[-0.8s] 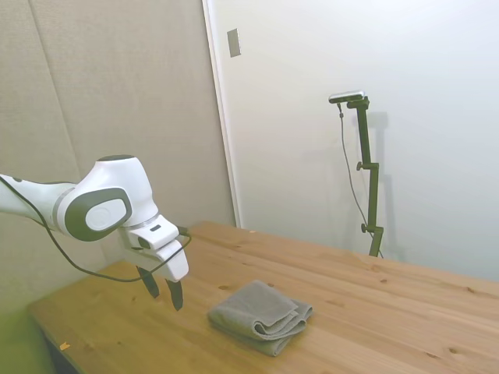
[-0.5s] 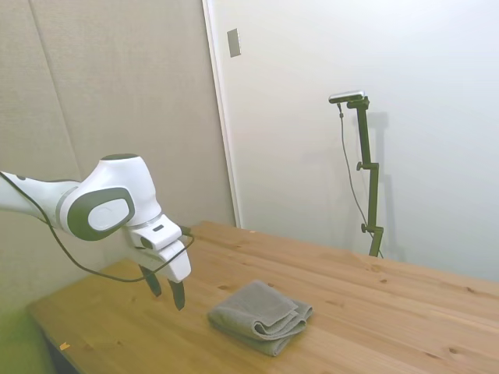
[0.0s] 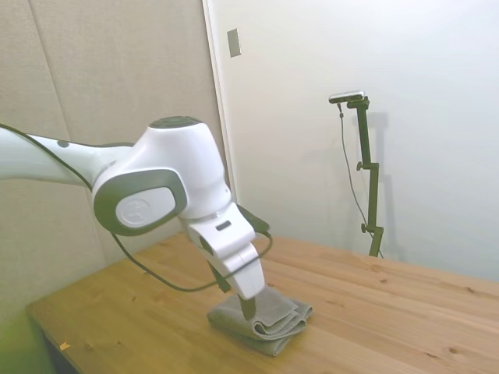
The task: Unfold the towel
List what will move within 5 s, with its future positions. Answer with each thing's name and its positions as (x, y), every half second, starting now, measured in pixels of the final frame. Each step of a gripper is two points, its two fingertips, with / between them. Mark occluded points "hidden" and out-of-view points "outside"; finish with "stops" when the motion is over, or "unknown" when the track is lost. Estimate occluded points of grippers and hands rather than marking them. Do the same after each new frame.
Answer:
gray towel: (260, 318) (260, 318) (260, 318) (260, 318) (260, 318) (260, 318) (260, 318) (260, 315) (243, 302) (234, 305) (226, 308)
gripper: (247, 311)/(225, 287) (286, 343)/(260, 310) (280, 341)/(254, 312) (262, 341)/(237, 311) (262, 344)/(237, 314) (257, 338)/(241, 319) (253, 329)/(249, 324) (248, 292)/(248, 292) (197, 260)/(197, 260) (162, 285)/(162, 285) (164, 282)/(163, 281)

